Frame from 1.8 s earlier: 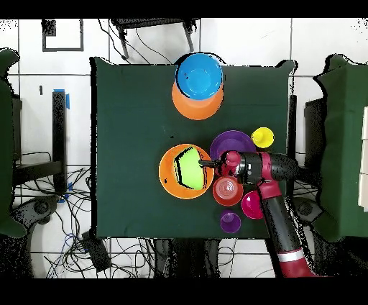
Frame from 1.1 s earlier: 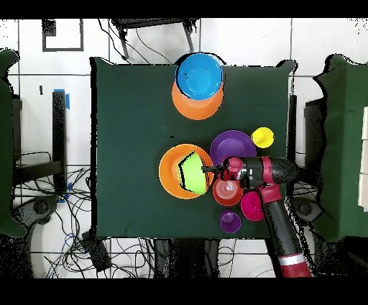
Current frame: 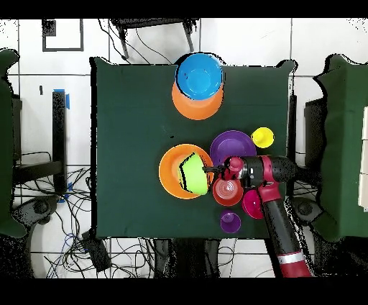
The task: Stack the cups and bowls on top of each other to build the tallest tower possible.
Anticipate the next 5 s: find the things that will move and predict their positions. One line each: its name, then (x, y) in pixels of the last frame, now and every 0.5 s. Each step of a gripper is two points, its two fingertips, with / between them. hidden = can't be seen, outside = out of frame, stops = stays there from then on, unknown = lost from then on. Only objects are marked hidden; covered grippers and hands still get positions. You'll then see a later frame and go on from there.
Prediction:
green bowl: (195, 174) (196, 177) (197, 178) (197, 178) (198, 177) (199, 177) (198, 177) (196, 181) (184, 185) (168, 184) (161, 186)
red cup: (228, 190) (228, 190) (228, 190) (228, 190) (228, 190) (228, 190) (228, 190) (227, 191) (225, 192) (219, 194) (213, 197)
gripper: (205, 168)/(205, 168) (206, 171)/(206, 171) (206, 172)/(206, 172) (207, 172)/(207, 172) (208, 171)/(208, 171) (209, 171)/(209, 171) (209, 171)/(209, 171) (209, 175)/(209, 175) (196, 180)/(196, 180) (178, 179)/(178, 179) (173, 181)/(173, 181)

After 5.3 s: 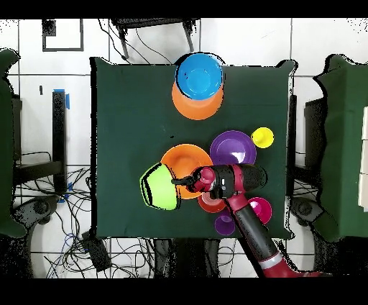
green bowl: (160, 186) (160, 186) (160, 184) (159, 180) (159, 178) (159, 176) (158, 174) (159, 174) (159, 174) (159, 178) (165, 182)
gripper: (173, 181)/(173, 181) (173, 181)/(173, 181) (173, 179)/(173, 179) (172, 174)/(172, 174) (172, 172)/(172, 172) (172, 170)/(172, 170) (171, 167)/(171, 167) (171, 167)/(171, 167) (171, 168)/(171, 168) (172, 172)/(172, 172) (176, 177)/(176, 177)

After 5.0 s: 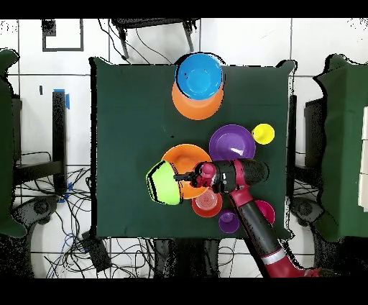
green bowl: (165, 182) (166, 182) (166, 182) (166, 182) (169, 180) (168, 181) (143, 193) (145, 189) stops
gripper: (176, 177)/(176, 177) (177, 175)/(177, 175) (177, 175)/(177, 175) (177, 175)/(177, 175) (175, 178)/(174, 180) (174, 177)/(171, 182) (174, 177)/(171, 182) (177, 176)/(174, 181) (172, 166)/(172, 169) (189, 163)/(193, 165) (202, 150)/(208, 154)

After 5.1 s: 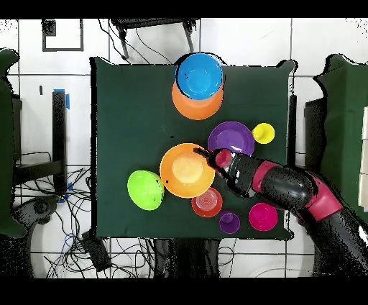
gripper: (202, 148)/(208, 152) (188, 128)/(196, 134) (171, 140)/(180, 145) (177, 148)/(186, 153) (193, 147)/(201, 154) (194, 142)/(202, 149) (188, 138)/(197, 146) (173, 137)/(181, 145) (166, 134)/(174, 142) (174, 137)/(181, 144) (181, 141)/(188, 148)

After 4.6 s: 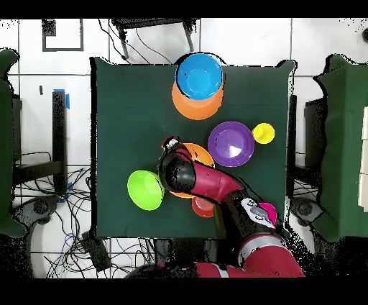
green bowl: (145, 190) (146, 190) (152, 188) stops
large orange bowl: (187, 170) (189, 170) (195, 169) (199, 168) (199, 168) (198, 166) (197, 166) (198, 167) (199, 166) (198, 165) (194, 163)
purple bowl: (231, 144) (231, 144) (234, 140) (235, 139) stops
yellow cup: (263, 133) (264, 133) (267, 131) (268, 131) (268, 131) (268, 131) (268, 131) (269, 130) stops
gripper: (175, 138)/(183, 145) (183, 143)/(187, 147) (186, 143)/(186, 143) (188, 144)/(188, 144) (188, 143)/(188, 143) (189, 140)/(189, 140) (187, 137)/(193, 145) (187, 139)/(192, 145) (187, 140)/(191, 144) (185, 140)/(187, 143) (182, 147)/(182, 147)

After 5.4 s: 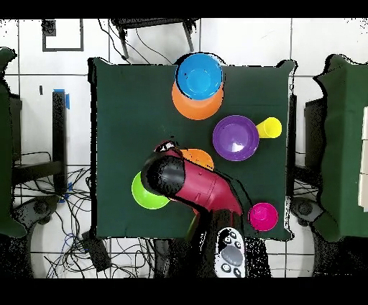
large orange bowl: (187, 173) (189, 170) (200, 145) (209, 121) (215, 102) (216, 85) (221, 72) (218, 66) (210, 63) (197, 63) (192, 63)
gripper: (178, 152)/(178, 152) (179, 146)/(179, 146) (193, 119)/(193, 119) (203, 90)/(203, 90) (206, 72)/(206, 72) (205, 54)/(205, 54) (209, 39)/(209, 39) (206, 33)/(206, 33) (193, 36)/(193, 36) (182, 37)/(182, 37) (180, 39)/(180, 39)

